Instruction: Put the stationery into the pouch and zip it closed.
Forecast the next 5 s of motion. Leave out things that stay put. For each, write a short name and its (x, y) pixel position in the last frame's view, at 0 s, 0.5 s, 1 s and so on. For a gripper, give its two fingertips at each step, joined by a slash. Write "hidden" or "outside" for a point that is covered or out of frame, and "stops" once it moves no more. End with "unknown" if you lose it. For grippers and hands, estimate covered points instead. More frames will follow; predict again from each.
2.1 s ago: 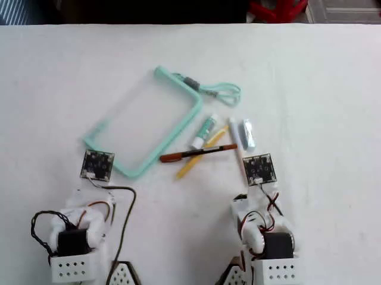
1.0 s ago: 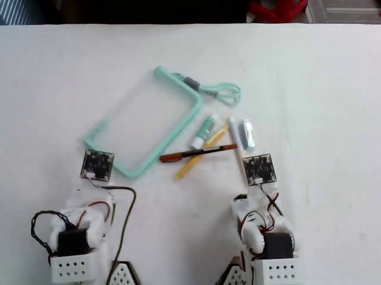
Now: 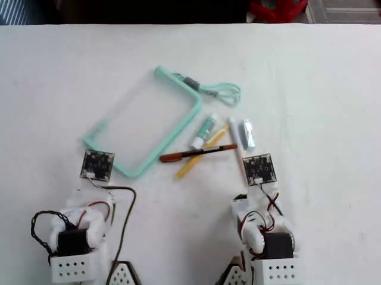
left gripper: (97, 176)/(102, 176) (82, 159)/(108, 163) (94, 153)/(122, 159) (98, 148)/(124, 156) (102, 125)/(131, 135) (109, 122)/(138, 136) (132, 123)/(156, 136) (156, 123)/(174, 135) (159, 130)/(177, 148) (161, 130)/(177, 146) (163, 131)/(172, 142)
right gripper: (248, 178)/(253, 176) (227, 150)/(231, 148) (198, 146)/(212, 137) (207, 152)/(219, 144) (213, 150)/(225, 142) (215, 149)/(227, 142) (218, 148)/(229, 141) (221, 146)/(232, 140) (246, 140)/(260, 135) stops

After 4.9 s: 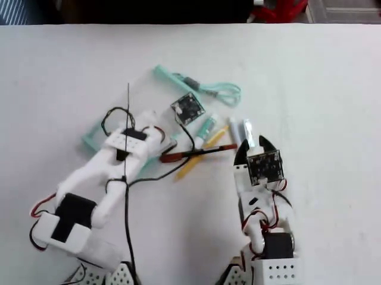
clear zip pouch with mint trim: (144, 122) (141, 117) (132, 102) (125, 88) (124, 87) (124, 89) (124, 91) (135, 106) (161, 137) stops
brown and black marker: (197, 153) (197, 153) (197, 153) (197, 153) (197, 153) (197, 153) (197, 153) (199, 154) (204, 156) stops
left gripper: (163, 132)/(173, 144) (160, 128)/(167, 137) (147, 112)/(153, 119) (134, 89)/(146, 102) (118, 62)/(134, 82) (97, 48)/(117, 60) (96, 62)/(118, 71) (107, 75)/(121, 91) (129, 97)/(133, 117) (143, 66)/(156, 86) (159, 71)/(173, 85)
right gripper: (246, 140)/(260, 135) (246, 140)/(260, 135) (246, 140)/(260, 135) (246, 140)/(259, 135) (245, 140)/(259, 135) (245, 139)/(259, 135) (242, 140)/(256, 136) (237, 142)/(251, 137) stops

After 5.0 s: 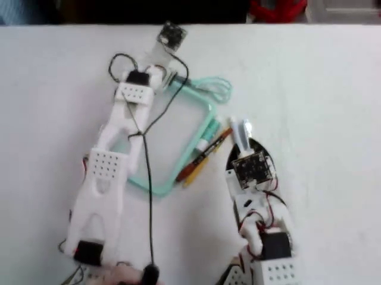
clear zip pouch with mint trim: (161, 137) (161, 146) (161, 156) (161, 165) (162, 166) (168, 179) (170, 186) (160, 156) (150, 126) (141, 96) (117, 113)
brown and black marker: (204, 156) (209, 159) (214, 163) (220, 167) stops
yellow pen: (206, 157) (209, 158) (211, 158) (214, 159) (214, 159) (216, 160) (216, 160) (215, 161) (213, 161) stops
left gripper: (159, 71)/(173, 85) (160, 78)/(172, 90) (161, 85)/(171, 95) (163, 92)/(170, 100) (166, 96)/(169, 100) (168, 106)/(172, 110) (170, 110)/(173, 114) (152, 84)/(156, 87) (134, 57)/(138, 61) (115, 31)/(121, 34) (117, 20)/(122, 23)

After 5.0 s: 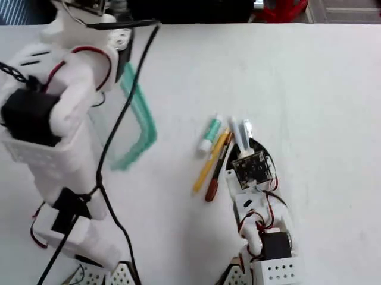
clear zip pouch with mint trim: (117, 113) (167, 75) (146, 119) (152, 100) (161, 94) (153, 106) (158, 92) (153, 95) (148, 98) (144, 99) (140, 97)
left gripper: (117, 20)/(122, 23) (140, 17)/(145, 20) (133, 15)/(138, 18) (133, 18)/(139, 20) (149, 16)/(155, 19) (160, 19)/(165, 22) (160, 18)/(166, 21) (138, 21)/(143, 24) (116, 25)/(121, 27) (103, 28)/(109, 30) (88, 29)/(93, 31)
right gripper: (236, 143)/(250, 138) (236, 143)/(250, 138) (236, 143)/(250, 138) (236, 143)/(250, 138) (236, 143)/(250, 138) (236, 143)/(250, 138) (236, 143)/(250, 138) (234, 142)/(249, 136) (232, 142)/(247, 134) (231, 126)/(251, 118) (221, 89)/(244, 83)

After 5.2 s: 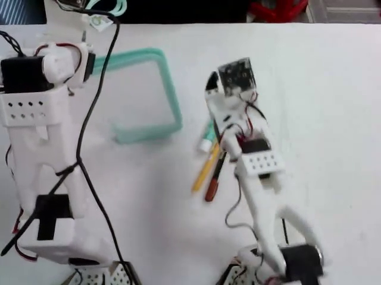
clear zip pouch with mint trim: (137, 97) (136, 97) (135, 98) (135, 106) (135, 108) (136, 107) (136, 99) (136, 99) (131, 110) stops
left gripper: (80, 29)/(85, 31) (82, 28)/(87, 31) (83, 27)/(89, 30) (87, 28)/(92, 30) (88, 31)/(93, 33) (89, 31)/(95, 34) (85, 30)/(90, 33) (86, 31)/(91, 34) (97, 28)/(102, 30) (99, 30)/(105, 32) (99, 31)/(105, 34)
right gripper: (215, 71)/(238, 66) (197, 84)/(217, 76) (179, 97)/(195, 85) (178, 101)/(198, 86) (164, 94)/(195, 74) (145, 89)/(173, 70) (160, 78)/(185, 61) (168, 68)/(192, 46) (161, 95)/(184, 59) (164, 98)/(197, 73) (147, 96)/(180, 76)

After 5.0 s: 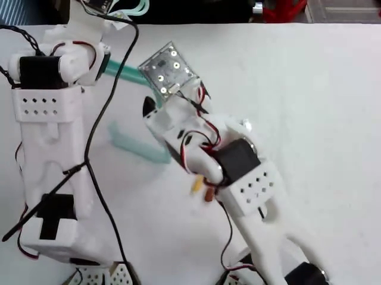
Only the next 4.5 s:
clear zip pouch with mint trim: (134, 109) (128, 117) (125, 122) (134, 117) (145, 114) (154, 112) (161, 112) (162, 118) (163, 123) (167, 124)
left gripper: (99, 31)/(105, 34) (102, 32)/(108, 35) (103, 33)/(108, 36) (101, 35)/(106, 38) (124, 47)/(129, 50) (132, 51)/(139, 56) (134, 53)/(143, 62) (113, 51)/(125, 70) (92, 50)/(107, 78) (78, 57)/(108, 67)
right gripper: (147, 96)/(180, 76) (136, 118)/(161, 95) (130, 132)/(149, 109) (144, 113)/(167, 100) (155, 108)/(179, 102) (158, 107)/(176, 103) (161, 108)/(173, 105) (163, 116)/(173, 112) (166, 124)/(173, 119) (170, 123)/(177, 119)

